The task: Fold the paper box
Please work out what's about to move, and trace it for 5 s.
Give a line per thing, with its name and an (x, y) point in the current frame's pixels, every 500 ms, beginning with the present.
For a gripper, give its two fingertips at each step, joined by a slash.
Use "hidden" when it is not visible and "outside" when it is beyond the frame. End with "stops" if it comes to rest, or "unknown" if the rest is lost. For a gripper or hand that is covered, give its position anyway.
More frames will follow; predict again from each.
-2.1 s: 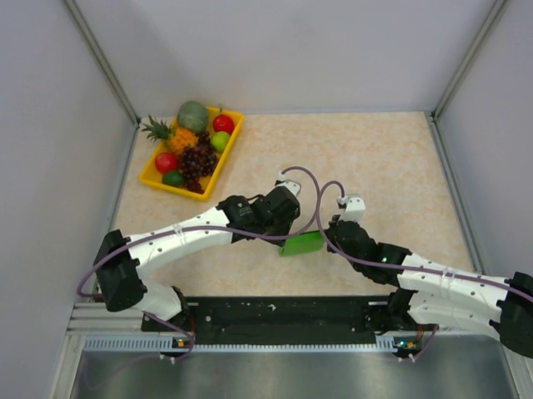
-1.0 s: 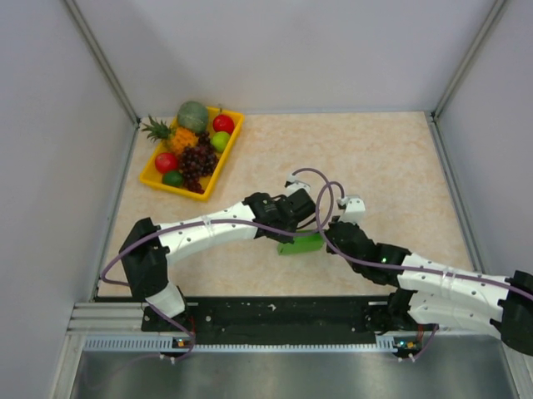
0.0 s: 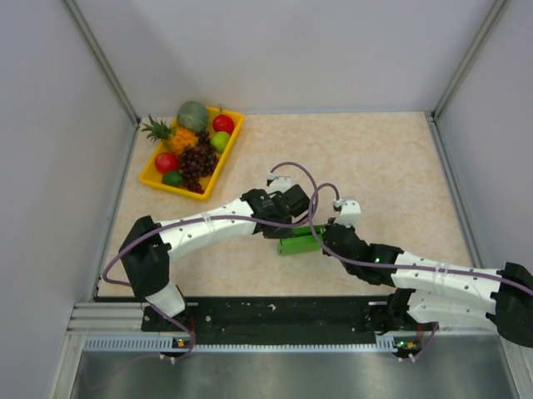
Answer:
green paper box: (301, 240) (301, 242) (301, 243) (300, 243) (299, 243) (299, 248) (301, 257) (301, 258) (299, 254) stops
robot's left gripper: (280, 234)/(280, 234) (278, 239)/(278, 239) (280, 244)/(292, 244) (261, 226)/(278, 228) (285, 216)/(288, 216) (303, 229)/(307, 230) (305, 243)/(316, 248) (305, 247)/(313, 252) (302, 244)/(307, 250) (301, 246)/(304, 254) (299, 248)/(302, 256)
robot's right gripper: (324, 234)/(324, 234) (322, 234)/(322, 234) (324, 234)/(324, 234) (322, 234)/(322, 234) (322, 234)/(322, 234) (320, 234)/(320, 234) (319, 235)/(319, 235) (321, 237)/(321, 237) (334, 231)/(337, 230) (320, 242)/(326, 239) (316, 240)/(319, 238)

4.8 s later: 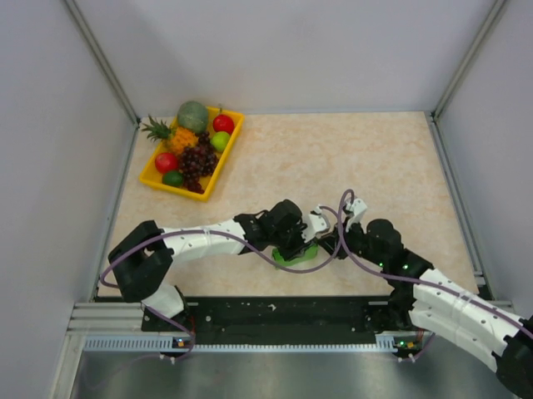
robot's left gripper: (300, 248)/(303, 255) (300, 248)/(303, 255) (300, 248)/(303, 255) (300, 248)/(303, 255) (302, 246)/(305, 252) (300, 246)/(302, 252) (299, 246)/(302, 252) (300, 244)/(304, 251) (296, 233)/(305, 246) (262, 238)/(275, 244) (261, 254)/(273, 258)

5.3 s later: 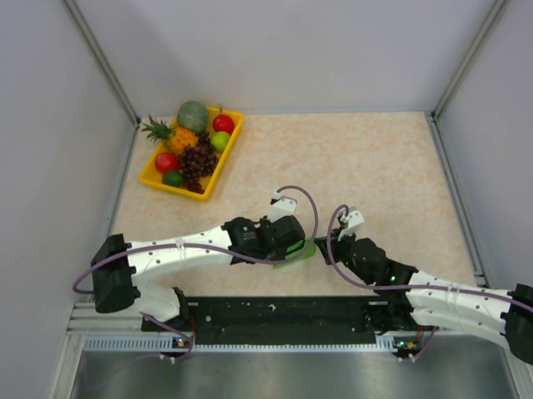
robot's left gripper: (272, 247)/(281, 250) (268, 250)/(275, 253) (270, 253)/(273, 254) (270, 252)/(270, 252) (270, 250)/(270, 250) (272, 252)/(272, 252) (272, 249)/(272, 249) (274, 249)/(274, 249) (273, 248)/(273, 248) (274, 241)/(274, 241) (273, 238)/(273, 238)

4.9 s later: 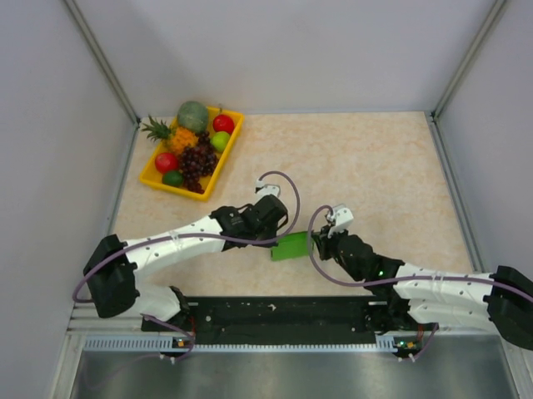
green paper box: (291, 246) (286, 241) (286, 247) (281, 249) (279, 250) (277, 248) (278, 247) (281, 245) stops
robot's left gripper: (273, 239)/(273, 239) (295, 225)/(295, 225) (276, 242)/(278, 243) (274, 241)/(278, 242) (251, 227)/(267, 231) (251, 227)/(275, 224) (265, 239)/(283, 227) (274, 235)/(285, 226) (277, 235)/(284, 229) (278, 239)/(288, 233) (258, 226)/(277, 225)
robot's right gripper: (312, 235)/(312, 235) (308, 249)/(308, 249) (308, 247)/(309, 246) (302, 248)/(314, 237) (300, 276)/(310, 259) (289, 266)/(297, 256) (289, 252)/(289, 252) (284, 251)/(284, 251) (281, 252)/(285, 246) (289, 252)/(294, 246) (293, 250)/(295, 246)

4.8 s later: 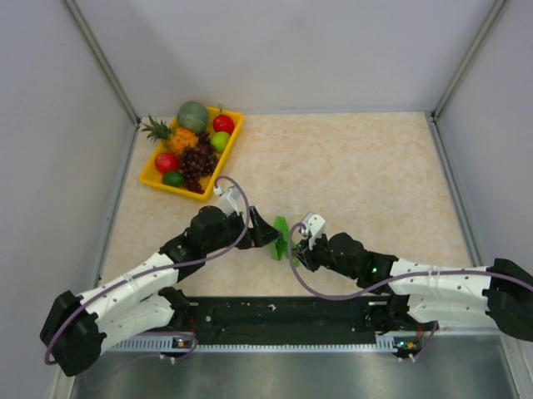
green paper box: (283, 240) (282, 243) (283, 245) (287, 244) (290, 243) (292, 244) (295, 243) stops
robot's left gripper: (263, 235)/(280, 232) (260, 225)/(279, 222) (274, 233)/(295, 228) (281, 237)/(290, 234) (284, 237)/(291, 234) (284, 236)/(291, 234) (288, 233)/(295, 231) stops
robot's right gripper: (291, 250)/(294, 246) (292, 252)/(295, 249) (292, 253)/(294, 250) (291, 254)/(294, 249) (292, 254)/(303, 242) (296, 247)/(302, 245) (294, 246)/(300, 244) (305, 243)/(310, 242) (304, 247)/(307, 247) stops

